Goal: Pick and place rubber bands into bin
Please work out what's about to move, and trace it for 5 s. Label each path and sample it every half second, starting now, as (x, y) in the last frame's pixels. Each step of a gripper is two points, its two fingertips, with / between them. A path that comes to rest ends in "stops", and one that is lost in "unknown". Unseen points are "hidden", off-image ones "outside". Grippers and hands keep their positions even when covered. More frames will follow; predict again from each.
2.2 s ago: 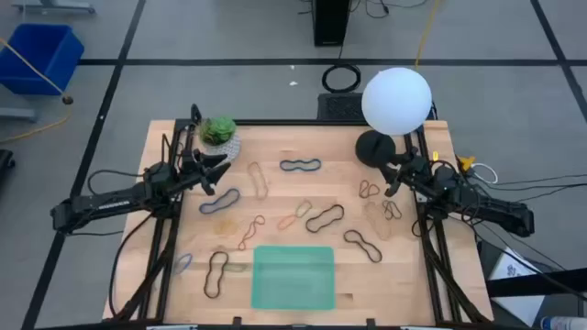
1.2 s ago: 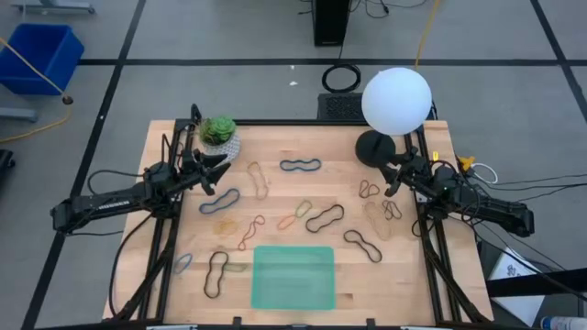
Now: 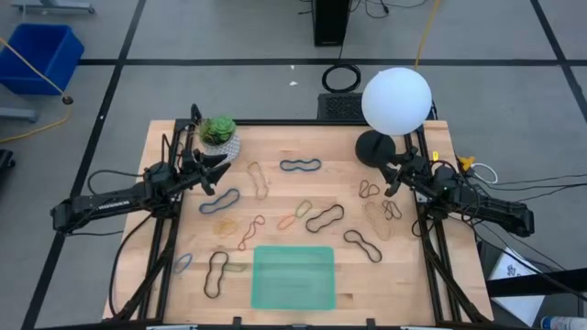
robot's right gripper: (374, 162)/(378, 155) (374, 162)/(378, 155) (374, 162)/(378, 155) (374, 162)/(378, 155) (370, 167)/(374, 159) (359, 182)/(362, 173) (361, 202)/(359, 192) (363, 206)/(360, 196) (367, 206)/(364, 196) (371, 208)/(368, 199) (371, 206)/(369, 199)

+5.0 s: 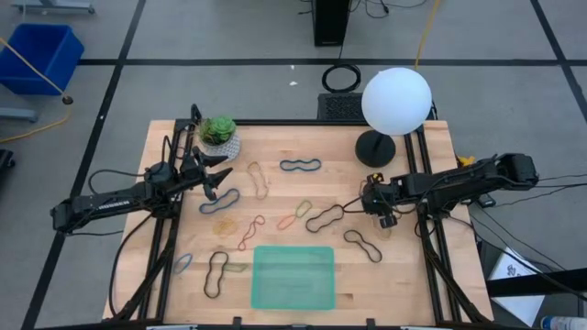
beige rubber band: (377, 221) (377, 220) (358, 207) (337, 213) (325, 240) (316, 261) (311, 275) (311, 277) (309, 277) (300, 278) (300, 278)
robot's left gripper: (229, 158)/(233, 169) (229, 158)/(233, 169) (229, 158)/(233, 169) (229, 158)/(233, 169) (229, 158)/(233, 169) (230, 160)/(234, 171) (230, 160)/(234, 171) (230, 160)/(234, 171) (230, 160)/(234, 171) (233, 166)/(234, 178) (232, 173)/(231, 186)
robot's right gripper: (371, 206)/(369, 199) (370, 201)/(370, 201) (346, 195)/(346, 195) (336, 205)/(336, 205) (318, 225)/(318, 225) (301, 260)/(301, 260) (298, 268)/(298, 268) (298, 268)/(298, 267) (298, 270)/(296, 266) (300, 271)/(295, 262) (317, 245)/(313, 235)

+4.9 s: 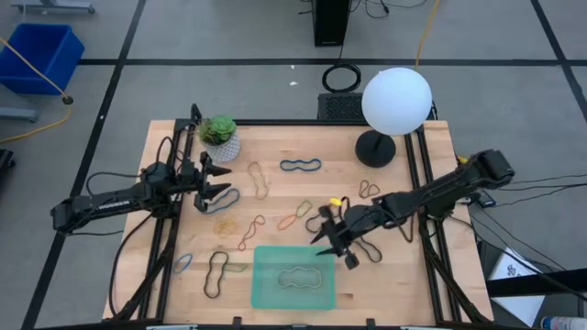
robot's left gripper: (232, 172)/(231, 185) (235, 174)/(234, 188) (247, 179)/(248, 193) (258, 180)/(260, 194) (263, 185)/(265, 197) (260, 190)/(263, 201) (260, 193)/(263, 202) (262, 197)/(262, 198) (263, 191)/(263, 192) (281, 206)/(281, 206) (288, 254)/(288, 255)
robot's right gripper: (316, 253)/(311, 243) (331, 234)/(329, 224) (342, 232)/(340, 223) stops

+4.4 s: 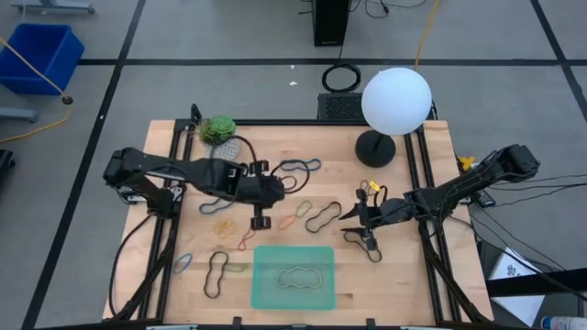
beige rubber band: hidden hidden hidden hidden (292, 276) (292, 277) (293, 277) (306, 286) stops
robot's left gripper: (278, 199)/(278, 199) (286, 246)/(286, 246) (295, 278)/(295, 278) (301, 282)/(301, 283) (301, 274)/(301, 275) (301, 272)/(301, 273) (297, 266)/(297, 279) (295, 255)/(294, 271) (284, 213)/(283, 231) (257, 198)/(257, 215) (245, 200)/(244, 216)

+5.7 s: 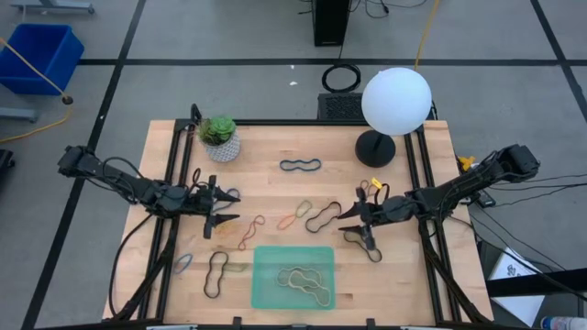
black rubber band: (363, 246) (363, 246) (363, 246) (363, 246) (359, 243) (344, 249) (327, 256) (311, 262) (303, 266) (295, 269) (287, 271)
robot's right gripper: (338, 228)/(337, 219) (343, 225)/(342, 216) (352, 230)/(352, 221) (352, 232)/(352, 225) (343, 231)/(343, 230) (337, 218)/(337, 218) (325, 217)/(325, 217) (304, 258)/(304, 258) (292, 269)/(292, 269) (288, 265)/(288, 265) (289, 268)/(287, 262)

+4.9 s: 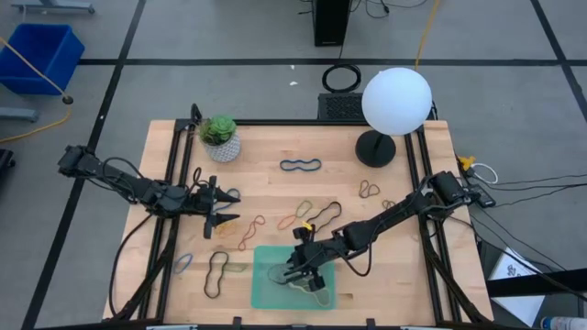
robot's left gripper: (241, 201)/(240, 216) (241, 201)/(240, 216) (241, 201)/(240, 215) (241, 197)/(241, 212) (241, 196)/(241, 210) (239, 180)/(244, 194) (250, 169)/(256, 181) (281, 145)/(284, 159) (292, 150)/(294, 162) (288, 160)/(289, 172) (284, 164)/(285, 175)
robot's right gripper: (289, 268)/(287, 262) (298, 264)/(295, 254) (330, 249)/(328, 239) (346, 235)/(344, 226) stops

